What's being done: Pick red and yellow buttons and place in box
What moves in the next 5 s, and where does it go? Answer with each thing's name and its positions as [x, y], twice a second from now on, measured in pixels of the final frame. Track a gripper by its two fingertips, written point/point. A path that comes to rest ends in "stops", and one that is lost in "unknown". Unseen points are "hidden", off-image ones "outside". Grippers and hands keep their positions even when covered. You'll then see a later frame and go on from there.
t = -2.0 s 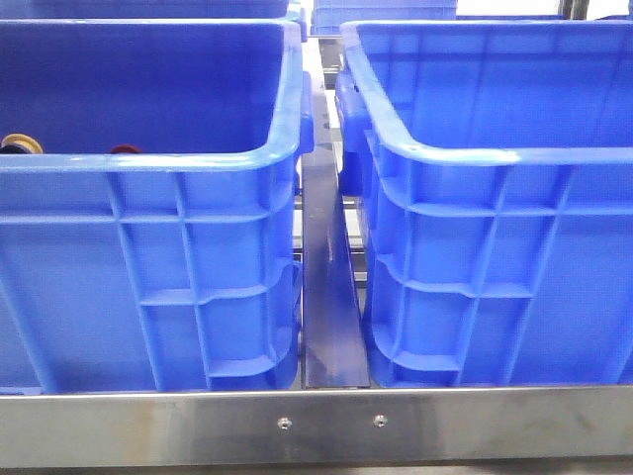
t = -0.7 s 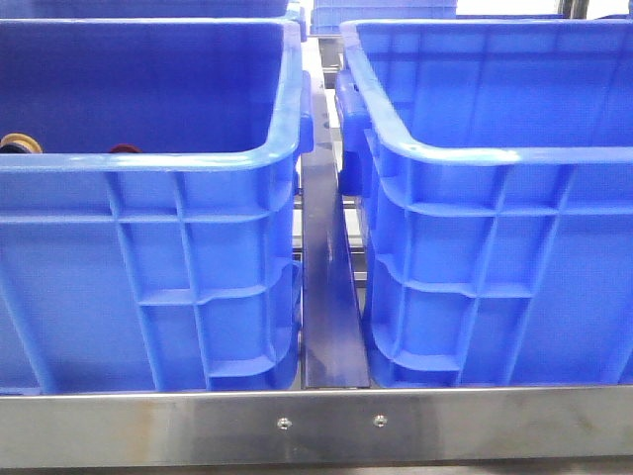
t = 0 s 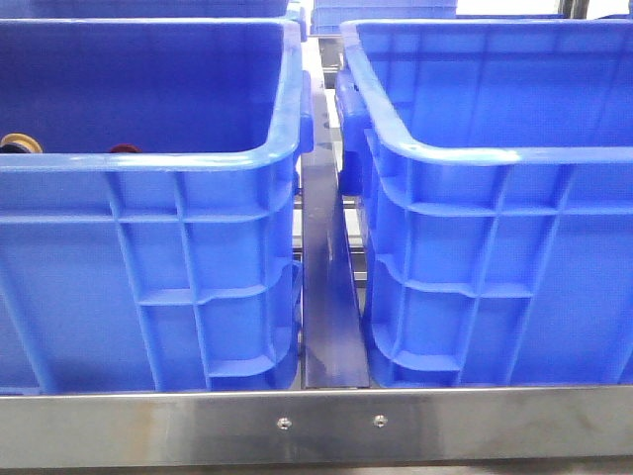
yellow push button: [14, 161] [14, 161] [14, 161] [14, 161] [14, 161] [33, 100] [157, 42] [259, 15] [316, 8] stops
left gripper: outside outside outside [0, 183]/[22, 178] [0, 183]/[16, 177] [8, 130]/[36, 116] [133, 71]/[163, 56] [237, 42]/[263, 27] [295, 33]/[317, 17] stops

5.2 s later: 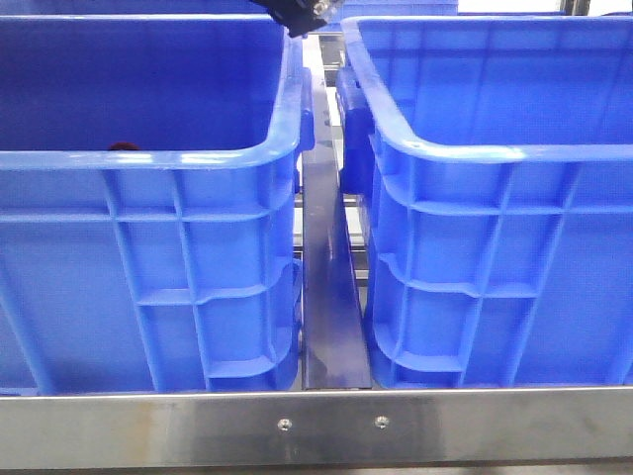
yellow push button: [316, 4] [316, 4] [311, 3] [336, 3] [466, 35] [516, 94] [502, 128] [498, 143] [545, 154] hidden hidden
left gripper: [297, 28]/[318, 12] [297, 28]/[318, 12] [285, 23]/[305, 7] [269, 19]/[284, 0] [267, 22]/[277, 0] [267, 23]/[277, 0] [269, 23]/[277, 0] [270, 21]/[279, 0] [270, 21]/[279, 0] [267, 21]/[277, 0] [156, 69]/[207, 56]
right gripper: outside outside outside outside outside [486, 57]/[507, 51] [473, 100]/[495, 95] [469, 116]/[491, 110] [472, 118]/[510, 112] [488, 71]/[530, 65] [507, 37]/[547, 29]

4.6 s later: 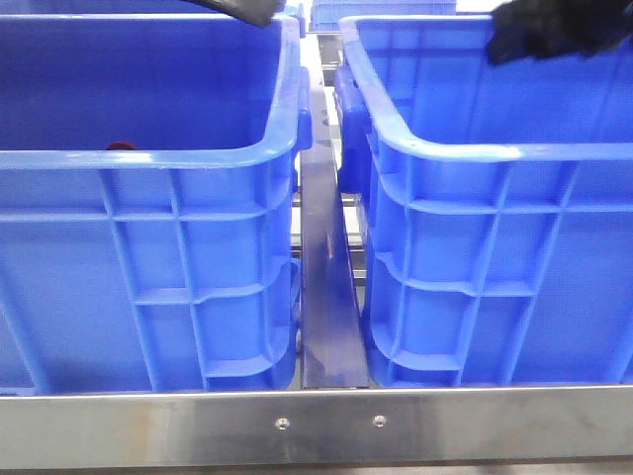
red push button: [124, 170] [124, 170] [124, 170] [126, 165] [140, 138] [153, 112] [209, 42] hidden hidden hidden hidden
left gripper: [266, 21]/[277, 0] [128, 81]/[190, 70] [28, 140]/[126, 137] [74, 181]/[152, 174] [99, 154]/[159, 145] [124, 127]/[167, 116] [192, 59]/[219, 44] [256, 11]/[276, 2] [273, 5]/[292, 0] stops
right gripper: [492, 59]/[534, 52] [511, 31]/[551, 23] [527, 8]/[564, 0] [527, 8]/[564, 0] [527, 8]/[564, 0] [527, 8]/[564, 0] [519, 4]/[552, 0] outside outside outside outside

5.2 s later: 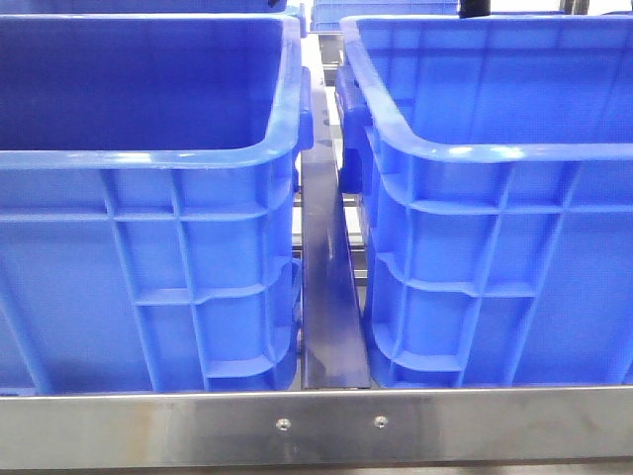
red push button: hidden [532, 16] [601, 72] [603, 155] [590, 163] stops
left gripper: [272, 4]/[292, 0] outside outside outside outside [206, 14]/[220, 0] [87, 16]/[103, 0] outside outside outside outside
right gripper: outside outside [582, 35]/[602, 31] [582, 129]/[610, 125] [576, 126]/[631, 129] outside outside outside outside outside outside

